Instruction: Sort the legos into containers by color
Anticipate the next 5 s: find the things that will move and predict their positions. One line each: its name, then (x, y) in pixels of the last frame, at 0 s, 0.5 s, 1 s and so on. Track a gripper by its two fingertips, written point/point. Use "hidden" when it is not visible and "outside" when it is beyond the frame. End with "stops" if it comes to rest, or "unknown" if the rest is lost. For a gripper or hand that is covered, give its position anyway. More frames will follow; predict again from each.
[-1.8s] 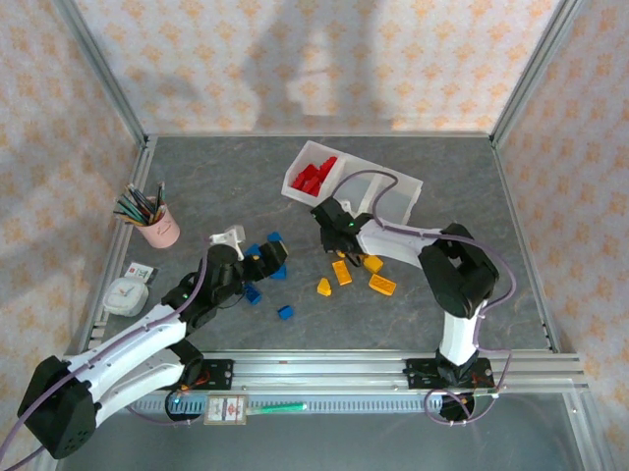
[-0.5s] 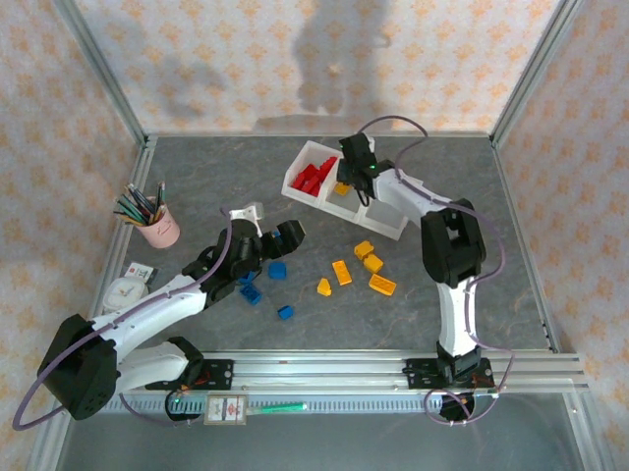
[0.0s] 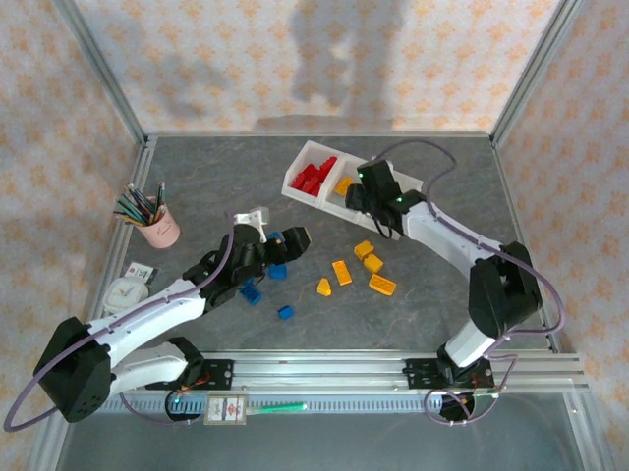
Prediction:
yellow square brick: (364, 249) (364, 249) (364, 249) hidden hidden hidden hidden (355, 193) stops
robot's left gripper: (280, 241)/(306, 233) (285, 263)/(311, 257) (282, 261)/(309, 254) (279, 260)/(306, 252) (279, 260)/(305, 252) (281, 247)/(309, 240) (286, 233)/(315, 226) (286, 234)/(316, 227) (285, 231)/(314, 224) (288, 250)/(316, 244) (292, 261)/(318, 253)
robot's right gripper: (354, 195)/(374, 198) (356, 240)/(380, 242) (352, 248)/(374, 247) (340, 250)/(357, 247) (342, 247)/(356, 246) (342, 214)/(355, 213) (351, 182)/(364, 183) (349, 176)/(368, 178) (349, 182)/(373, 185) (359, 226)/(385, 229) (364, 257)/(392, 260)

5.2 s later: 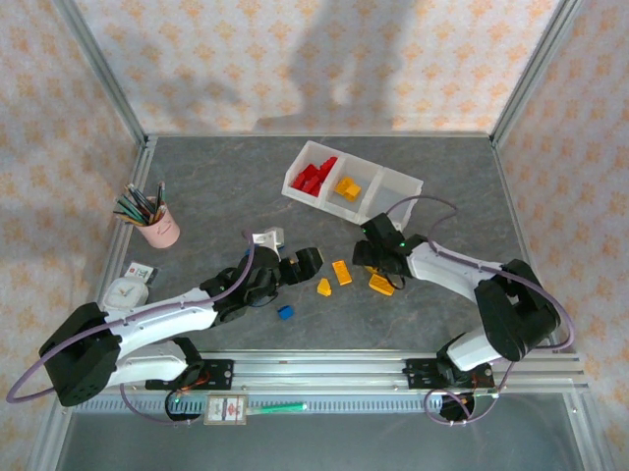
yellow square brick: (372, 263) (369, 263) (366, 264) hidden hidden hidden (343, 197) stops
robot's left gripper: (293, 261)/(319, 253) (291, 260)/(318, 252) (291, 258)/(317, 250) (290, 258)/(317, 250) (287, 247)/(313, 240) (278, 230)/(306, 220) (281, 231)/(308, 222) (282, 230)/(308, 222) (296, 252)/(323, 247) (300, 265)/(327, 260) (300, 264)/(327, 260)
robot's right gripper: (362, 256)/(389, 261) (350, 251)/(373, 258) (353, 255)/(372, 259) (356, 256)/(370, 259) (346, 223)/(359, 226) (341, 181)/(353, 183) (337, 176)/(356, 179) (347, 186)/(370, 190) (362, 237)/(390, 242) (372, 281)/(403, 287) (370, 278)/(396, 285)

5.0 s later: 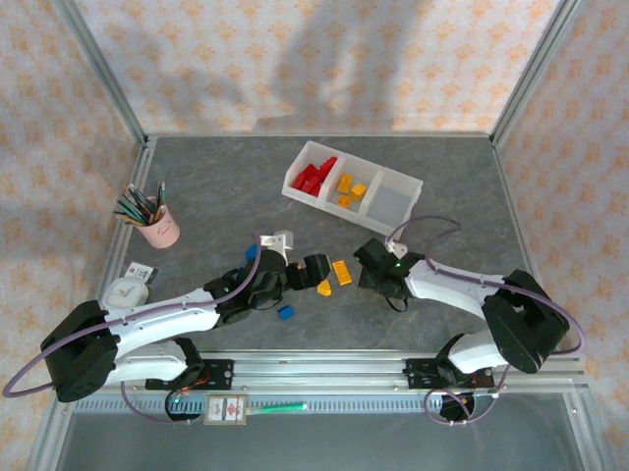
robot's left gripper: (300, 264)/(327, 260) (300, 264)/(327, 260) (286, 247)/(314, 241) (276, 232)/(304, 224) (276, 233)/(305, 225) (274, 232)/(302, 225) (273, 254)/(299, 246) (277, 268)/(303, 261) stops
robot's right gripper: (370, 278)/(396, 285) (371, 277)/(392, 282) (356, 217)/(378, 222) (345, 174)/(366, 178) (343, 160)/(367, 165) (333, 178)/(359, 182) (328, 240)/(354, 238) (338, 274)/(360, 271) (335, 275)/(352, 272) (337, 271)/(353, 268) (342, 268)/(353, 266)

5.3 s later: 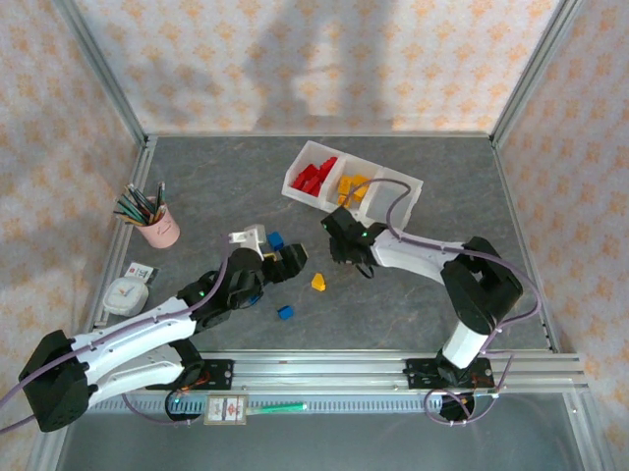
robot's left gripper: (274, 255)/(302, 248) (273, 233)/(301, 225) (275, 230)/(304, 223) (268, 232)/(296, 225) (257, 252)/(284, 245) (252, 258)/(278, 250) (251, 259)/(278, 250) (252, 259)/(279, 250) (261, 245)/(290, 237) (272, 232)/(301, 223) (270, 228)/(299, 219)
robot's right gripper: (341, 250)/(352, 249) (341, 181)/(352, 182) (344, 171)/(360, 173) (335, 203)/(355, 204) (323, 260)/(350, 259) (311, 281)/(335, 280) (315, 282)/(330, 281) (315, 272)/(326, 271) (334, 198)/(345, 200) (342, 173)/(358, 175) (339, 178)/(357, 180)

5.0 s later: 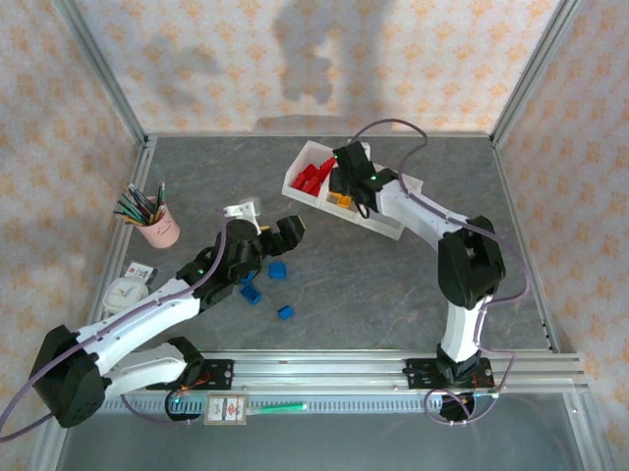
blue square brick: hidden (275, 240) (275, 240) hidden hidden hidden hidden hidden (388, 204) (383, 200) (383, 200)
robot's left gripper: (269, 228)/(298, 219) (246, 243)/(274, 234) (228, 255)/(255, 242) (220, 258)/(246, 244) (219, 258)/(246, 244) (228, 258)/(255, 244) (254, 254)/(282, 243) (284, 245)/(312, 238) (290, 239)/(319, 233) (285, 234)/(314, 227) (252, 245)/(281, 237)
robot's right gripper: (338, 179)/(356, 181) (310, 225)/(331, 223) (278, 252)/(302, 247) (267, 241)/(288, 236) (271, 235)/(281, 232) (287, 226)/(296, 225) (353, 205)/(363, 207) (389, 190)/(399, 193) (387, 185)/(401, 189) (362, 178)/(378, 182) (307, 226)/(326, 225)

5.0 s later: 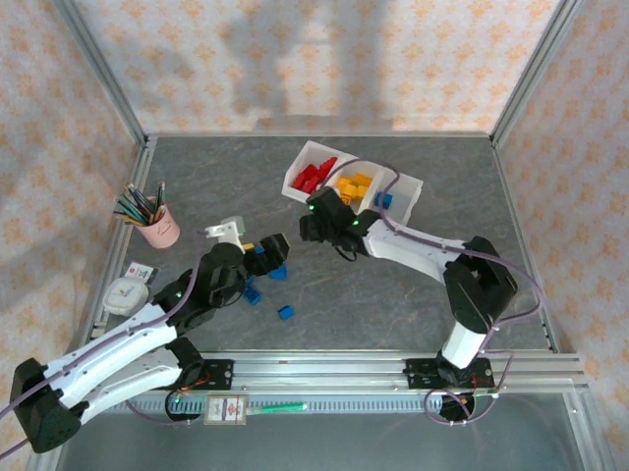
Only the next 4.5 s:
blue square brick: (277, 271) (277, 271) (277, 271) hidden hidden hidden hidden (392, 184) (382, 201) (375, 212)
robot's left gripper: (253, 245)/(282, 236) (224, 258)/(252, 245) (219, 261)/(246, 247) (219, 263)/(247, 249) (230, 260)/(260, 248) (256, 244)/(286, 235) (270, 235)/(301, 228) (271, 235)/(301, 228) (270, 233)/(300, 226) (245, 236)/(274, 227)
robot's right gripper: (308, 226)/(327, 224) (271, 260)/(296, 255) (264, 266)/(287, 262) (271, 264)/(285, 262) (290, 245)/(303, 244) (365, 196)/(377, 199) (391, 178)/(402, 183) (391, 169)/(406, 176) (384, 170)/(400, 177) (324, 206)/(344, 208)

